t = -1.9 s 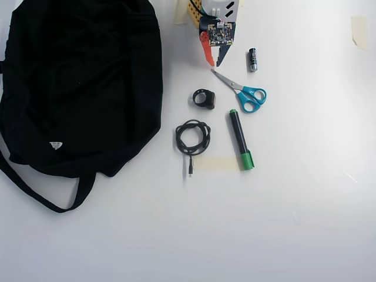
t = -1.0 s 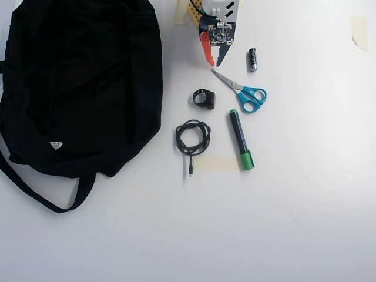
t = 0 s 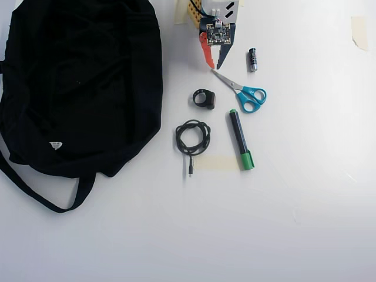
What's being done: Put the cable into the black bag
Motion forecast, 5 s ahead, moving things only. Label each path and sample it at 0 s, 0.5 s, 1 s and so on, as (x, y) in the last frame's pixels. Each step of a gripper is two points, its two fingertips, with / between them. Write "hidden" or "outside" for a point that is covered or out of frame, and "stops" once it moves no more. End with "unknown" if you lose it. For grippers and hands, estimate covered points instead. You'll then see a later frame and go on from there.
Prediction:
orange and blue gripper: (213, 69)/(218, 69) (225, 85)/(230, 85) (231, 106)/(236, 106) (229, 134)/(235, 134) (227, 162)/(234, 163) (229, 162)/(236, 163) (231, 162)/(238, 163) (224, 154)/(231, 155) (213, 140)/(219, 141) (183, 134)/(204, 136) (167, 137)/(196, 137)

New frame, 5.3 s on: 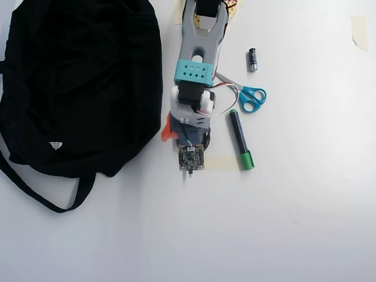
coiled black cable: (193, 141) (193, 141) (199, 142) (208, 142) (217, 139) (218, 131) (180, 104) (143, 76) (112, 54) (106, 56) (102, 58)
orange and blue gripper: (163, 141)/(193, 140) (167, 141)/(195, 139) (178, 139)/(195, 138) (191, 136)/(196, 137) (200, 133)/(206, 133) (202, 124)/(207, 125) (169, 94)/(173, 97) (137, 64)/(140, 68) (119, 44)/(121, 49) (157, 59)/(162, 63) (189, 72)/(197, 74)

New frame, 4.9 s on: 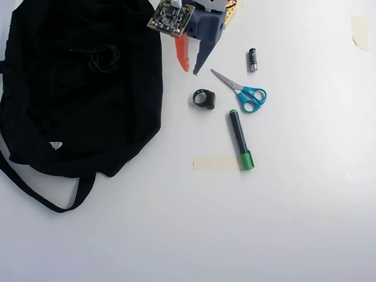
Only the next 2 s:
orange and blue gripper: (187, 72)/(194, 75) (198, 72)/(205, 74) (209, 72)/(215, 73) (216, 70)/(221, 70) (216, 67)/(221, 67)

